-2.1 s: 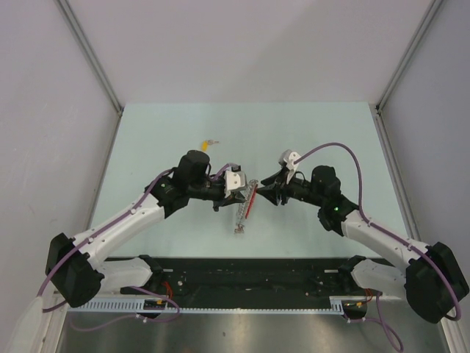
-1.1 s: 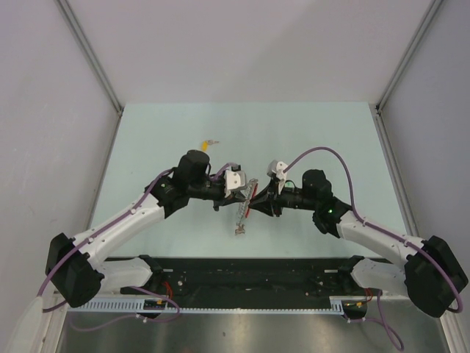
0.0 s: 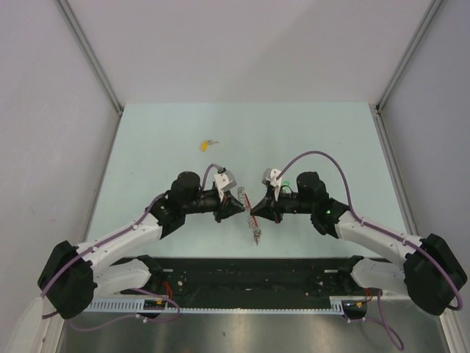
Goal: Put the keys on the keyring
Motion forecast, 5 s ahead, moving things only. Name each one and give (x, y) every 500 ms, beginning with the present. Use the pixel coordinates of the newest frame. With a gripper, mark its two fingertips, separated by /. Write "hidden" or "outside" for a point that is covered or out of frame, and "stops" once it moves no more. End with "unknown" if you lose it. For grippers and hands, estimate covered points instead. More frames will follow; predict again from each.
metal keyring holder with red handle: (250, 213) (248, 221) (246, 227) (243, 225) (242, 220) (242, 215) (242, 209) (246, 202) (248, 200) stops
robot's left gripper: (244, 207)/(245, 208) (234, 207)/(239, 216) (239, 209)/(243, 219) (241, 211)/(246, 222) (244, 214)/(249, 223) (245, 212)/(245, 212) (241, 209)/(242, 210) (241, 207)/(241, 207) (243, 206)/(243, 207) stops
robot's right gripper: (251, 211)/(251, 211) (250, 214)/(250, 214) (250, 219)/(250, 219) (249, 218)/(249, 218) (249, 218)/(249, 218) (250, 214)/(250, 214) (247, 222)/(250, 218) (248, 217)/(254, 209) (247, 208)/(253, 201) (244, 203)/(250, 197) (244, 200)/(247, 198)

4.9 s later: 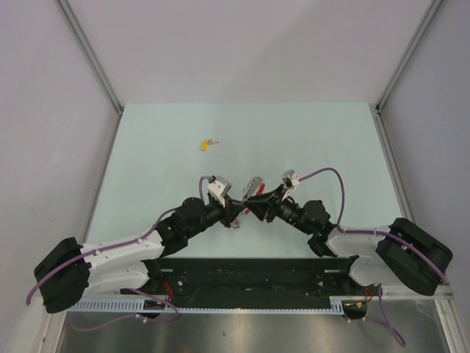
metal keyring holder with red handle: (250, 197) (250, 197) (250, 199) (246, 198) (240, 196) (242, 195) (247, 192) stops
robot's left gripper: (245, 204)/(245, 204) (245, 204)/(245, 204) (244, 203)/(244, 203) (240, 203)/(240, 203) (234, 203)/(234, 204) (237, 202)/(237, 202) (241, 198)/(242, 198) stops
robot's right gripper: (244, 201)/(248, 197) (245, 199)/(245, 199) (247, 199)/(247, 199) (246, 202)/(246, 202) (247, 213)/(252, 208) (251, 211)/(257, 204) (246, 201)/(250, 196) (245, 200)/(248, 195) (247, 195)/(250, 190) (246, 193)/(248, 189) (244, 193)/(245, 191)

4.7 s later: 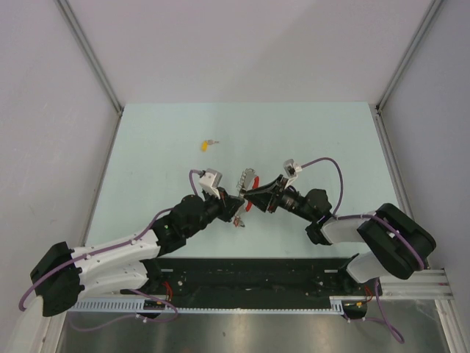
metal keyring holder with red handle: (247, 192) (246, 192) (246, 191) (245, 192) (244, 192) (245, 192) (244, 195) (245, 203) (243, 209) (241, 212) (241, 214)
robot's left gripper: (243, 199)/(243, 199) (242, 198)/(243, 198) (242, 198)/(243, 199) (241, 199)/(241, 199) (240, 199)/(241, 199) (237, 198)/(239, 199) (224, 200)/(231, 204) (228, 190)/(236, 201) (234, 198)/(238, 205) (237, 206)/(239, 210) (239, 208)/(240, 212)
robot's right gripper: (244, 194)/(246, 191) (243, 193)/(245, 190) (241, 191)/(243, 189) (239, 194)/(241, 192) (240, 193)/(240, 193) (241, 192)/(241, 192) (244, 190)/(244, 190) (246, 201)/(246, 201) (244, 205)/(244, 205) (243, 208)/(243, 208) (242, 210)/(242, 210)

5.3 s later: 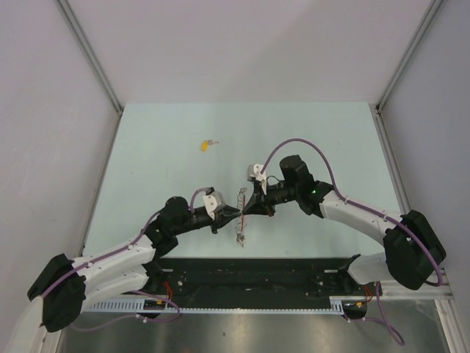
metal keyring holder with red handle: (242, 215) (242, 217) (235, 212) (231, 212) (231, 211) (230, 209) stops
robot's left gripper: (241, 212)/(241, 213) (242, 214)/(242, 214) (233, 209)/(233, 209) (230, 207)/(230, 207) (230, 208)/(230, 208) (228, 204)/(228, 204) stops
robot's right gripper: (243, 212)/(243, 212) (243, 214)/(243, 212) (255, 194)/(266, 179) (273, 184)/(288, 177) (246, 198)/(255, 187) (236, 201)/(240, 191) (232, 205)/(235, 197) (230, 204)/(232, 199) (230, 203)/(231, 201) (230, 202)/(231, 200) (230, 199)/(230, 199)

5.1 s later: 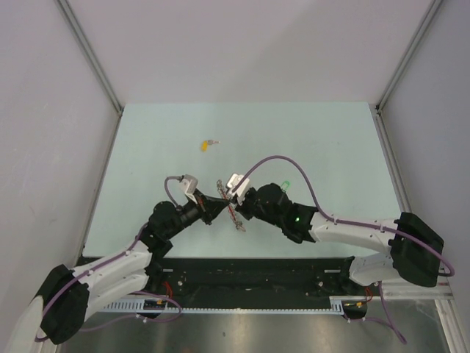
metal keyring holder with red handle: (231, 205) (227, 191) (227, 188) (235, 191) (243, 195) (244, 200) (244, 195) (245, 192) (246, 189) (243, 189) (236, 189)
robot's left gripper: (228, 201)/(228, 201) (227, 188)/(227, 188) (225, 182)/(225, 182) (240, 188)/(240, 188) (244, 192)/(244, 192) (246, 194)/(246, 194) (247, 192)/(247, 192) (248, 191)/(248, 191) (249, 182)/(249, 182) (240, 179)/(240, 179) (238, 186)/(238, 186)
robot's right gripper: (230, 199)/(230, 199) (229, 199)/(233, 193) (264, 175)/(279, 166) (263, 187)/(271, 178) (251, 189)/(260, 179) (248, 189)/(258, 179) (248, 188)/(259, 179) (247, 186)/(259, 178) (249, 184)/(264, 178) (262, 178)/(278, 172) (274, 185)/(287, 179)

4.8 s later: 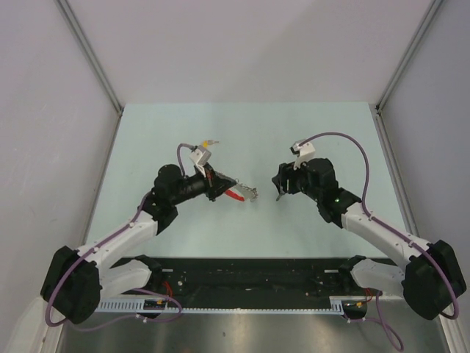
key with green tag: (282, 190) (282, 190) (282, 190) (282, 190) (282, 190) (282, 190) (282, 190) (282, 190) (282, 190) (280, 190) (273, 183)
robot's right gripper: (273, 179)/(287, 173) (277, 187)/(288, 183) (281, 194)/(288, 192) (280, 185)/(285, 183) (284, 191)/(288, 188) (283, 192)/(286, 189) (282, 191)/(285, 188) (281, 189)/(283, 187) (281, 189)/(282, 188) (280, 188)/(280, 188) (268, 183)/(268, 183)

